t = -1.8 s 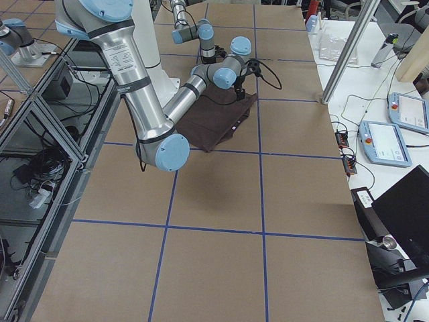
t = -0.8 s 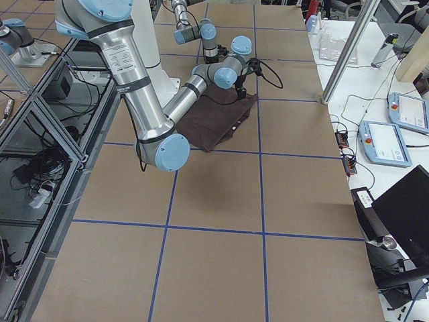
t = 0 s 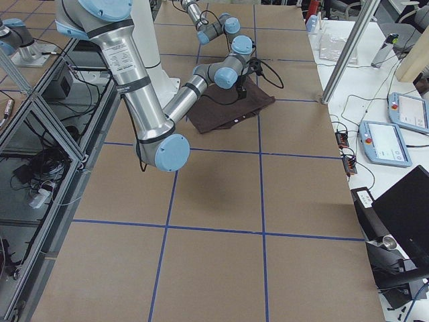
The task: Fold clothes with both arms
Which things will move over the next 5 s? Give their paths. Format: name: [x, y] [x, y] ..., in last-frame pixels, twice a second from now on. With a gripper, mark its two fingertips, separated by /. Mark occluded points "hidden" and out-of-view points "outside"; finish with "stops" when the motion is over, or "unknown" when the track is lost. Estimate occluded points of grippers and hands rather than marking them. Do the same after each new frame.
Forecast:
dark brown shirt: [228, 104] [237, 100] [245, 97] stops
robot's left gripper: [242, 72]/[243, 72] [270, 74]/[271, 74] [281, 76]/[281, 76] [283, 69]/[286, 73] [273, 56]/[277, 63] [262, 47]/[266, 54] [260, 46]/[264, 53] stops
robot's right gripper: [233, 85]/[240, 99] [233, 84]/[240, 98] [233, 86]/[239, 100] [232, 88]/[239, 102] [230, 92]/[236, 104] [221, 93]/[224, 104] [214, 97]/[216, 105] [211, 100]/[212, 108] [209, 103]/[210, 111] stops

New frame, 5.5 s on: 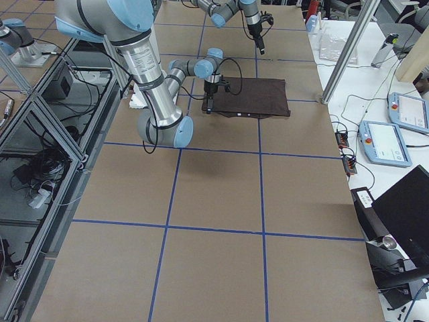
robot's left gripper: [258, 48]/[262, 54] [258, 48]/[262, 55] [258, 48]/[262, 55] [253, 51]/[257, 57] [228, 65]/[234, 69] [206, 73]/[213, 77] [205, 74]/[211, 78] [206, 73]/[212, 78] [206, 74]/[212, 79] stops
robot's right gripper: [207, 106]/[208, 114] [208, 112]/[209, 120] [211, 114]/[211, 122] [224, 98]/[224, 108] [226, 88]/[226, 100] stops

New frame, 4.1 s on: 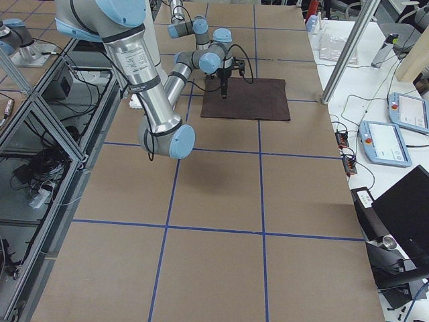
robot's right gripper: [225, 87]/[224, 98] [224, 87]/[224, 99] [224, 87]/[224, 99] [224, 88]/[224, 99] [224, 88]/[224, 99] [225, 87]/[225, 99] [224, 88]/[223, 100] [215, 93]/[208, 104] [210, 99]/[202, 109] [211, 104]/[203, 113] [211, 107]/[203, 116]

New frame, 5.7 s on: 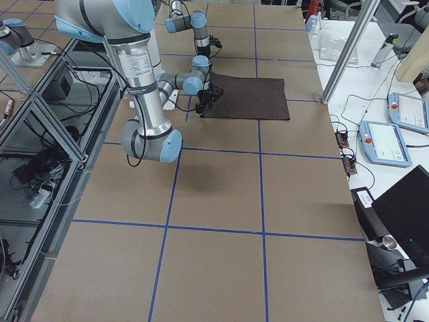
dark brown shirt: [245, 97] [245, 97] [245, 97] [245, 97] [245, 97] [238, 95] [230, 93] [236, 94] [241, 95] [244, 95] [247, 95]
robot's left gripper: [208, 74]/[208, 74] [208, 74]/[208, 74] [208, 74]/[208, 74] [208, 74]/[208, 74] [208, 73]/[208, 73] [200, 67]/[201, 67] [190, 65]/[190, 65] [205, 62]/[205, 62] [240, 65]/[240, 65] [262, 66]/[266, 70] [261, 62]/[267, 68]
robot's right gripper: [210, 108]/[202, 117] [210, 108]/[202, 117] [208, 110]/[204, 116] [208, 111]/[207, 111] [211, 107]/[210, 107] [204, 101]/[204, 102] [193, 95]/[193, 96] [216, 94]/[216, 95] [251, 103]/[250, 103] [266, 108]/[263, 114] [273, 104]/[267, 116]

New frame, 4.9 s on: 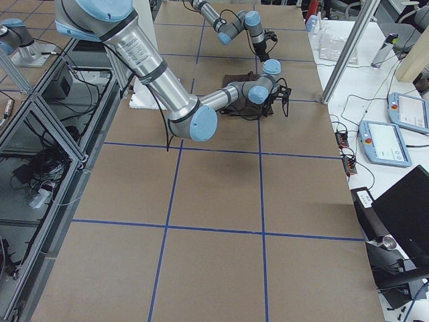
dark brown shirt: [247, 95] [247, 95] [247, 95] [247, 95] [247, 95] [251, 92] [255, 89] stops
robot's left gripper: [262, 62]/[268, 68] [256, 65]/[261, 70] [249, 73]/[253, 77] [248, 75]/[250, 77] [249, 75]/[249, 75] [263, 69]/[263, 69] [271, 64]/[274, 67] [274, 55]/[279, 62] [275, 52]/[279, 58] [274, 47]/[278, 53] [273, 46]/[277, 53]
robot's right gripper: [271, 104]/[266, 116] [282, 103]/[278, 116] [284, 103]/[280, 116] [285, 103]/[281, 116] [285, 103]/[281, 116] [285, 103]/[281, 117] [284, 102]/[280, 115] [271, 90]/[269, 104] [258, 87]/[260, 99] stops

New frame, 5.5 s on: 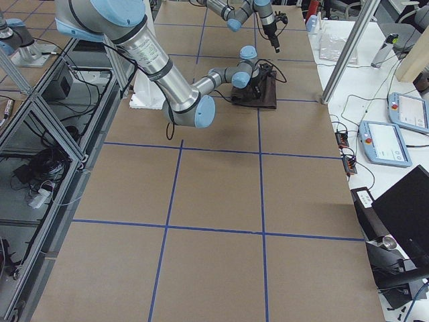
robot's left gripper: [273, 46]/[277, 53] [273, 46]/[277, 52] [273, 46]/[277, 52] [273, 46]/[277, 52] [273, 46]/[277, 52] [274, 45]/[278, 51] [270, 37]/[273, 43] [274, 12]/[273, 20] outside outside outside
robot's right gripper: [255, 92]/[258, 98] [253, 94]/[256, 99] [254, 97]/[255, 99] [261, 95]/[261, 96] [273, 95]/[273, 95] [275, 93]/[278, 100] [281, 113]/[286, 126] [277, 146]/[285, 163] [257, 184]/[267, 205] [248, 194]/[257, 217] [234, 207]/[238, 232]

